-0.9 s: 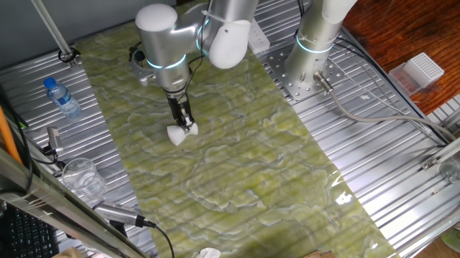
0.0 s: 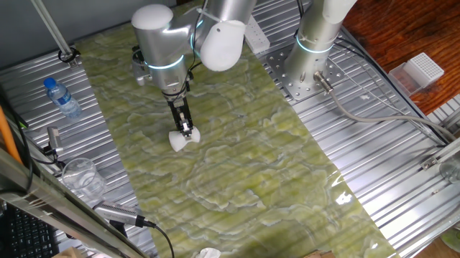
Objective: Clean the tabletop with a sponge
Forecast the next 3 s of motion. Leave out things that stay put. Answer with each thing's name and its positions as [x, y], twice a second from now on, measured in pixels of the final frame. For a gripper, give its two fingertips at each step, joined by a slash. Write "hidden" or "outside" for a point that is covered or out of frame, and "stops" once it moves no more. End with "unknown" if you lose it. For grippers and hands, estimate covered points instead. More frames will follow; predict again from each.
white sponge: [184, 138] [185, 138] [185, 135] [187, 132] [191, 131] stops
gripper: [188, 138]/[188, 136] [189, 137]/[188, 136] [190, 134]/[187, 130] [192, 130]/[186, 122] [196, 132]/[181, 116] [197, 128]/[185, 118] [192, 125]/[190, 123]

